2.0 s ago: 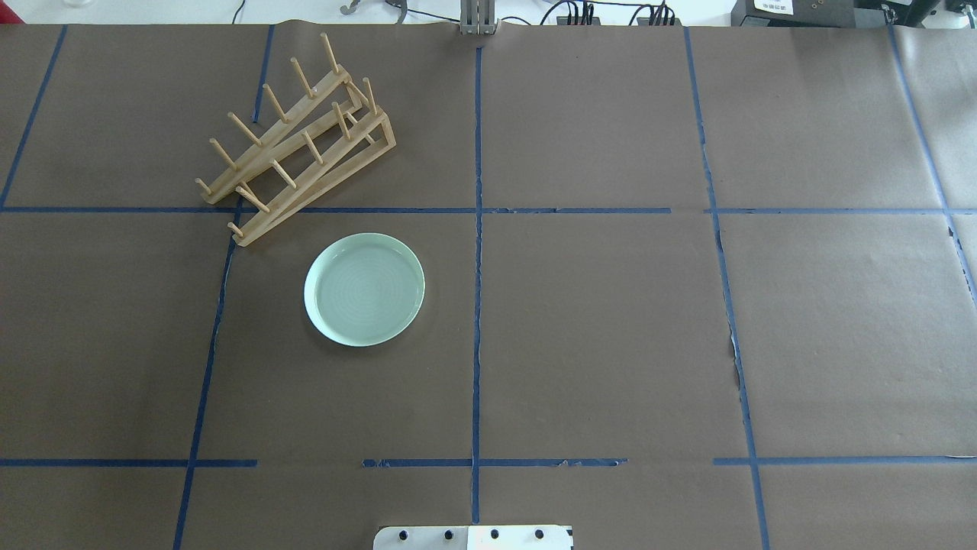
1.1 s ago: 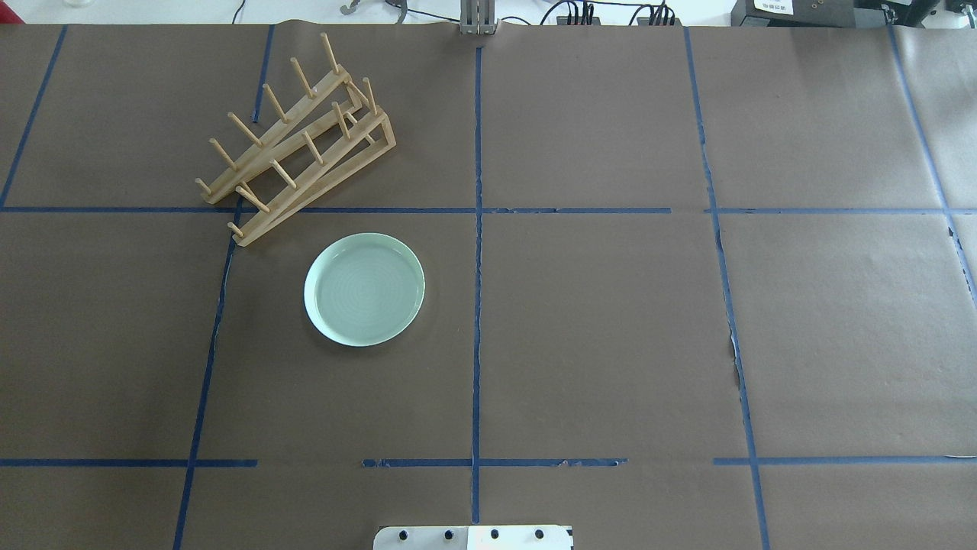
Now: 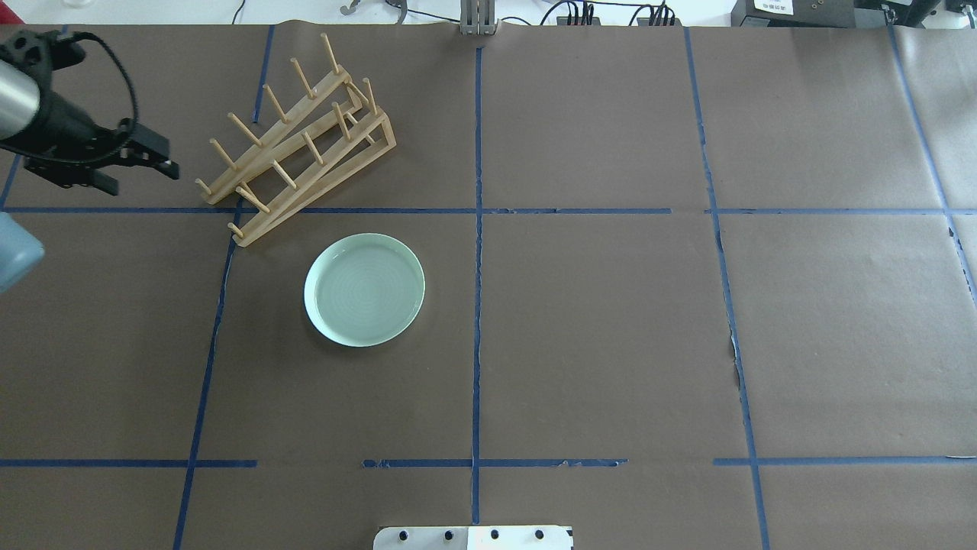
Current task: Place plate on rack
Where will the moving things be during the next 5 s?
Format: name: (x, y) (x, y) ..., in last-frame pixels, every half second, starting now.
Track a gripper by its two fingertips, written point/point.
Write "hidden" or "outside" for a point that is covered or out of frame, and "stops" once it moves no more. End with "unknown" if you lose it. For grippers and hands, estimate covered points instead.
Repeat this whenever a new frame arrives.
pale green plate: (365, 290) (365, 290) (365, 290) (365, 290) (364, 289) (363, 287) (362, 285) (368, 196) (348, 84) (325, 19) (303, 3)
robot's left gripper: (118, 189)/(174, 176) (292, 224)/(352, 210) (382, 250)/(437, 240) (393, 277)/(441, 271) (401, 287)/(437, 282) (405, 289)/(430, 286) (417, 277)/(418, 277) (413, 146)/(415, 145) (354, 6)/(355, 5) outside outside

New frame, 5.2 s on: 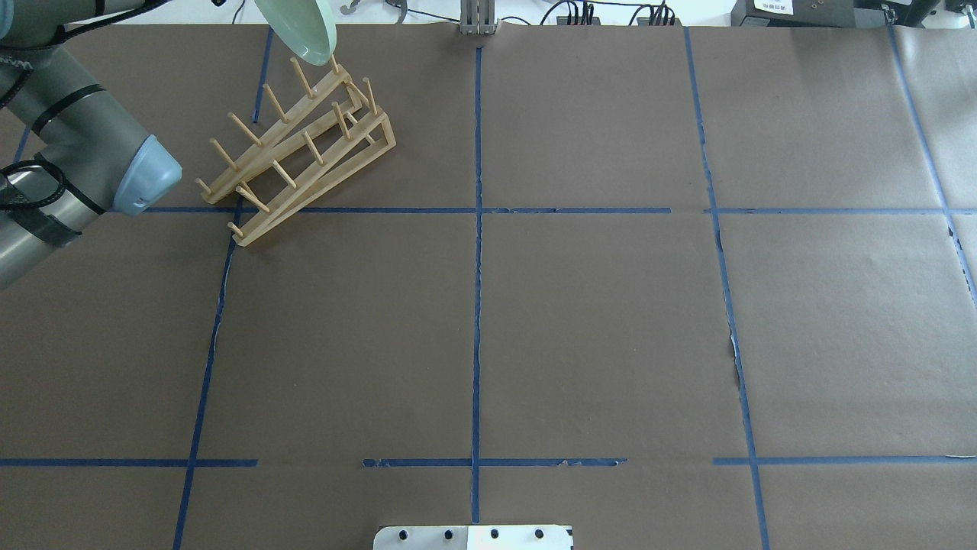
pale green plate: (295, 3) (305, 17) (315, 31) (319, 35) (325, 52) (332, 69) stops
robot's left gripper: outside outside outside outside (327, 11)/(327, 9) (332, 27)/(332, 26) (333, 35)/(337, 27) (287, 37)/outside (89, 39)/(138, 19) outside outside

